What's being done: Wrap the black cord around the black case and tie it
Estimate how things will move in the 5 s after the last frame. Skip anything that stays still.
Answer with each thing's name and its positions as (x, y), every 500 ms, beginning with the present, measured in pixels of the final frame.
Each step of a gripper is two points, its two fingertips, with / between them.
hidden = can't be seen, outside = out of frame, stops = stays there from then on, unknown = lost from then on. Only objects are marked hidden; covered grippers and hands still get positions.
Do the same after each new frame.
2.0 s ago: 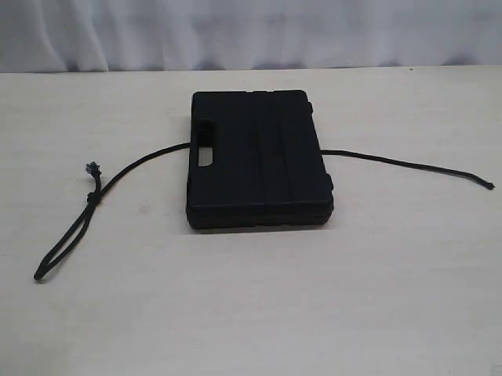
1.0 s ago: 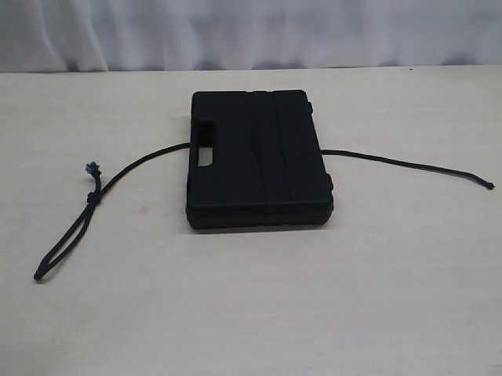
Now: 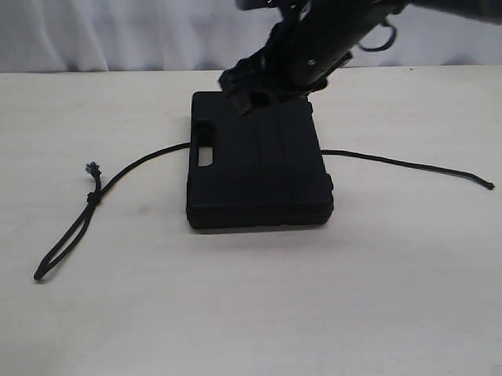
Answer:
black plastic case: (258, 158) (258, 158) (258, 158) (258, 158) (257, 158) (269, 158) (279, 156) (289, 131) (319, 118) (360, 105) (408, 99)
robot's right gripper: (236, 110)/(275, 99) (161, 136)/(200, 127) (158, 148)/(192, 135) (172, 153)/(205, 139) (175, 154)/(201, 144) (191, 158)/(215, 147) (205, 157)/(219, 150) (213, 124)/(224, 118) (273, 63)/(287, 56) (338, 40)/(354, 35) (358, 69)/(363, 67)

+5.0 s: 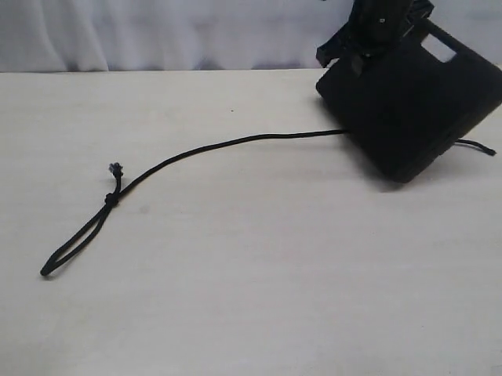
black plastic case: (408, 99) (424, 116) (424, 116) (424, 116) (406, 102) (387, 88) (327, 87) (351, 111) (352, 111) (351, 111) (338, 104)
black cord with knotted loop: (224, 158) (225, 157) (225, 157) (225, 157) (218, 155) (210, 153) (178, 158) (178, 158) (178, 158) (177, 158) (173, 157)
robot's right gripper: (358, 69)/(363, 67) outside (470, 82)/(499, 87) (455, 105)/(481, 110) (450, 95)/(460, 95) (417, 43)/(429, 42) (344, 21)/(352, 19) (320, 30)/(327, 28) (404, 93)/(429, 93) (382, 99)/(393, 99) (377, 71)/(386, 70)

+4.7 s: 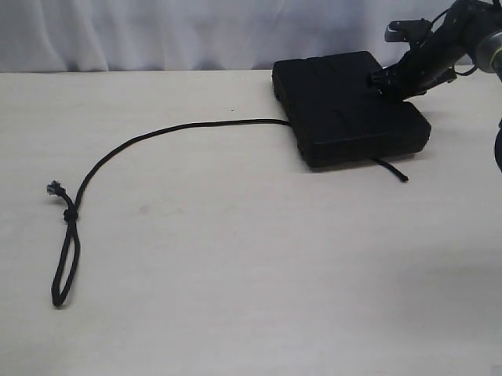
black plastic case: (349, 110) (328, 99) (307, 89) (259, 103) (244, 112) (254, 110) (300, 113) (315, 133) (304, 133) (300, 131) (300, 128)
black cord with knotted loop: (175, 156) (171, 158) (168, 160) (166, 162) (161, 169) (156, 175) stops
robot's right gripper: (383, 98)/(392, 98) (355, 52)/(365, 49) (315, 14)/(328, 6) (263, 37)/(274, 27) (232, 45)/(242, 33) (244, 12)/outside (315, 49)/(325, 38) (304, 68)/(312, 55) (273, 94)/(287, 71) (274, 91)/(293, 75) (272, 98)/(297, 79)

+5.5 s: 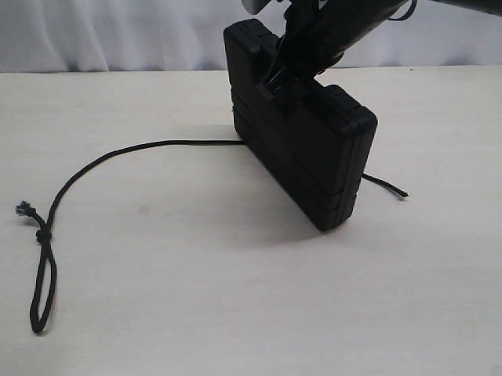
black cord with knotted loop: (156, 175) (156, 175) (156, 175) (156, 175) (156, 175) (156, 175) (156, 175) (156, 175) (157, 173) (168, 168) (183, 162)
robot's left gripper: outside outside outside outside outside outside outside outside/(10, 182) (31, 226)/(68, 229) (85, 217)/(91, 215) (115, 202)/(119, 197)

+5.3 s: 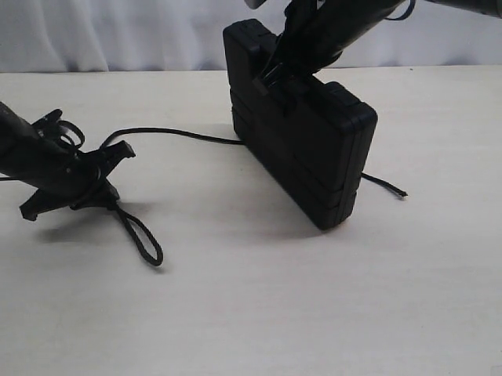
black cord with knotted loop: (192, 158) (195, 158) (199, 158) (201, 158) (201, 158) (201, 161) (224, 150) (238, 149) (248, 148) (256, 151) (249, 149)
robot's left gripper: (112, 197)/(117, 194) (122, 186)/(138, 178) (85, 183)/(119, 195) (107, 159)/(104, 199) (132, 174)/(114, 213) (117, 202)/(104, 221) (167, 164)/(170, 170) (202, 150)/(206, 156) (224, 138)/(229, 143) (229, 132)/(233, 138) (237, 131)/(242, 137)

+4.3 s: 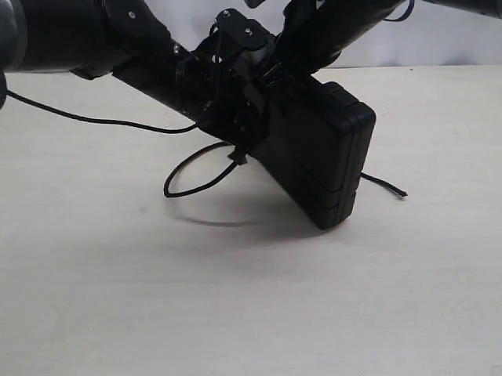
black cord with knotted loop: (258, 152) (252, 150) (246, 147) (246, 147) (242, 147) (244, 148) (247, 149) (243, 146) (243, 145) (247, 148) (252, 149)
robot's left gripper: (258, 129)/(263, 135) (221, 121)/(227, 127) (228, 130)/(233, 137) (226, 116)/(230, 124) (219, 132)/(225, 138) (238, 114)/(244, 120) (236, 142)/(241, 149) (204, 125)/(210, 130) (229, 129)/(235, 135) (233, 145)/(237, 154) (243, 126)/(248, 134)

